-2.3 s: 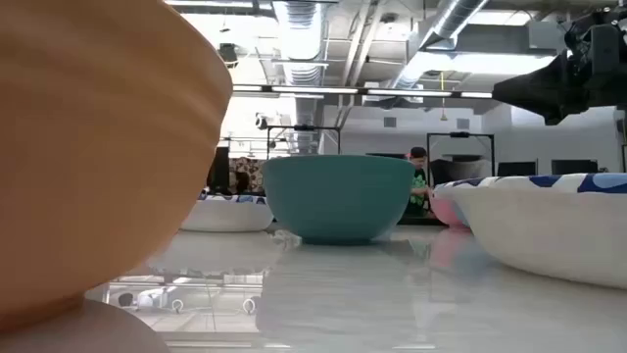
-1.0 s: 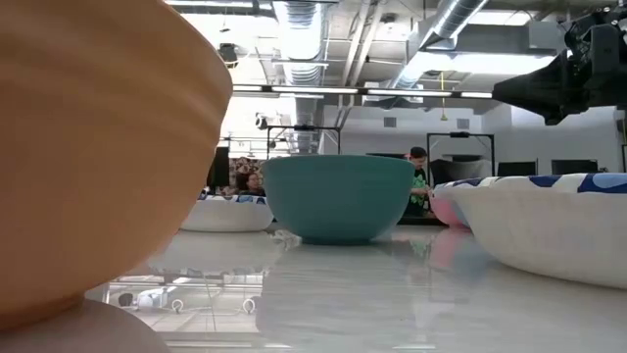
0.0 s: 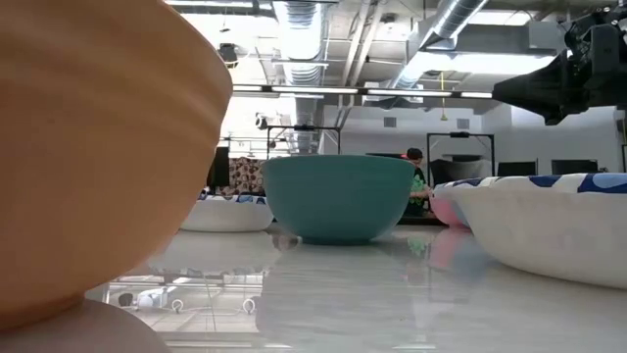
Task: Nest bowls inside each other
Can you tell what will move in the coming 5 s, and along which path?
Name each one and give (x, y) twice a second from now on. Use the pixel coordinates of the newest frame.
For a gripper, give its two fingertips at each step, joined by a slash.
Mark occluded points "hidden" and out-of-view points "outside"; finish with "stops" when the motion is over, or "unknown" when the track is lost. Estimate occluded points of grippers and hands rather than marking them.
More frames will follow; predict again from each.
robot's left gripper: (170, 117)/(170, 103) (169, 117)/(171, 103) (170, 118)/(170, 100) (169, 117)/(167, 98) (170, 75)/(166, 52) (186, 76)/(189, 61) (186, 54)/(185, 35) (177, 68)/(174, 42) (203, 60)/(199, 34) (189, 95)/(190, 72) (169, 82)/(167, 58)
robot's right gripper: (492, 94)/(490, 100) (492, 94)/(490, 100) (492, 94)/(490, 100) (492, 70)/(490, 78) (498, 29)/(496, 43) (485, 39)/(490, 50) (473, 16)/(485, 26) (470, 42)/(483, 51) (458, 56)/(469, 65) (448, 74)/(460, 82) (435, 81)/(447, 89)

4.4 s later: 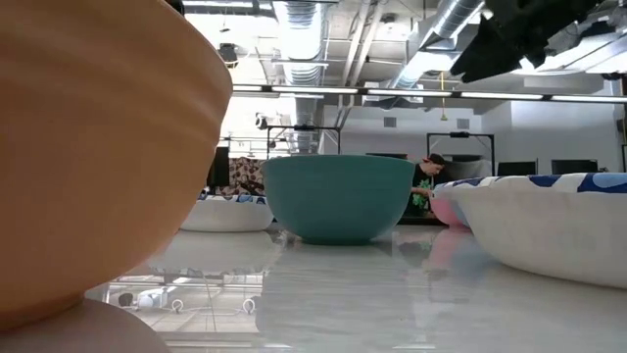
blue-patterned white paper bowl: (578, 229) (578, 229) (578, 229) (578, 229) (578, 229) (578, 229) (578, 229) (578, 229) (572, 208) (567, 204) (572, 229)
robot's left gripper: (191, 91)/(191, 69) (176, 82)/(173, 58) (157, 74)/(151, 51) (157, 54)/(151, 30) (169, 81)/(163, 57) (166, 84)/(161, 57) (145, 84)/(130, 50) (141, 92)/(126, 60) (142, 94)/(128, 63) (143, 94)/(128, 63) (139, 100)/(125, 70)
robot's right gripper: (449, 71)/(461, 78) (438, 80)/(450, 88) (427, 76)/(440, 85) (415, 69)/(428, 78) (412, 77)/(426, 84) (398, 115)/(409, 124) (433, 126)/(433, 134) (522, 142)/(511, 157) (526, 200)/(511, 206) (518, 172)/(504, 188) (508, 170)/(497, 187)

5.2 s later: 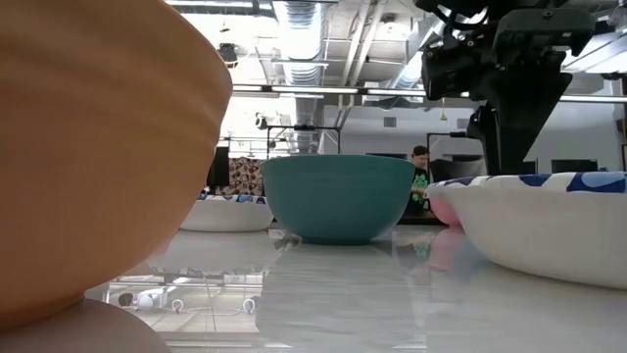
blue-patterned white paper bowl: (572, 229) (572, 229) (558, 227) (550, 191) (436, 109) (285, 64) (249, 125) (239, 149) (229, 171) (224, 193) (224, 193)
robot's left gripper: (137, 103)/(123, 74) (136, 105)/(121, 76) (135, 106)/(121, 77) (146, 113)/(138, 89) (150, 103)/(143, 79) (156, 110)/(155, 93) (155, 86)/(153, 69) (145, 63)/(141, 43) (145, 64)/(142, 44) (144, 69)/(141, 49) (143, 72)/(140, 52)
robot's right gripper: (509, 168)/(497, 186) (538, 210)/(522, 222) (528, 222)/(523, 225) (545, 194)/(545, 194) (443, 56)/(443, 56) (315, 65)/(316, 66) (281, 127)/(282, 128) (272, 151)/(273, 151) (268, 162)/(272, 167) (261, 162)/(270, 175) (265, 165)/(275, 176)

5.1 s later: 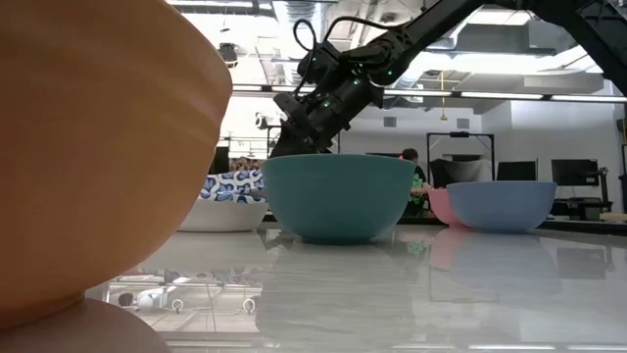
blue-patterned white paper bowl: (224, 193) (226, 196) (226, 196) (231, 199) (230, 199) (225, 194) (219, 189) (215, 189) (215, 197) (215, 203) (215, 204)
robot's right gripper: (266, 165)/(276, 175) (266, 175)/(275, 181) (265, 180)/(275, 186) (271, 187)/(279, 191) (268, 185)/(268, 185) (255, 168)/(255, 168) (251, 164)/(252, 166) (252, 166)/(259, 176) (246, 148)/(252, 156) (231, 171)/(238, 178) (241, 206)/(248, 211)

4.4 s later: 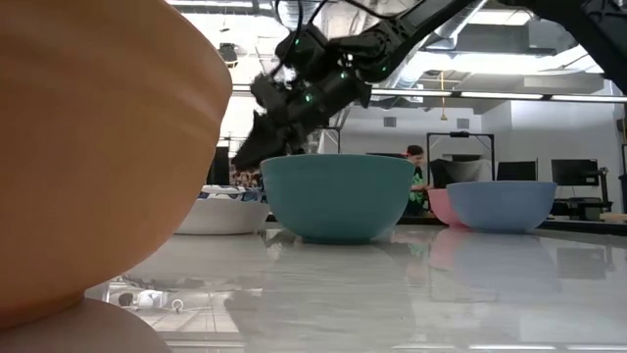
robot's left gripper: (142, 75)/(140, 56) (144, 84)/(142, 65) (148, 71)/(143, 48) (158, 98)/(152, 79) (102, 44)/(71, 4) outside outside outside outside outside outside
robot's right gripper: (232, 160)/(239, 168) (239, 204)/(246, 208) (235, 174)/(243, 179) (241, 98)/(246, 106) (321, 17)/(317, 32) outside outside outside outside outside outside

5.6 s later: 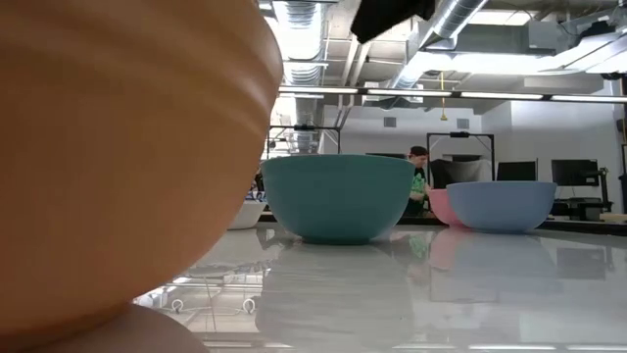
blue-patterned white paper bowl: hidden hidden hidden (222, 121) (222, 152) (217, 159) (217, 180) (218, 194) stops
robot's left gripper: (58, 124)/(58, 124) (136, 61)/(136, 61) (157, 70)/(157, 70) (175, 122)/(175, 122) (179, 151)/(179, 151) (180, 156)/(180, 156) (178, 157)/(181, 156) (174, 159)/(185, 154) (182, 141)/(190, 135) (175, 142)/(183, 137) (158, 168)/(165, 167)
robot's right gripper: (355, 32)/(361, 41) (352, 57)/(359, 62) (351, 73)/(359, 76) (353, 75)/(359, 78) (358, 80)/(364, 82) (360, 76)/(366, 79) (368, 80)/(374, 83) (324, 86)/(331, 89) (270, 134)/(278, 139) (271, 166)/(279, 169) (268, 162)/(276, 167)

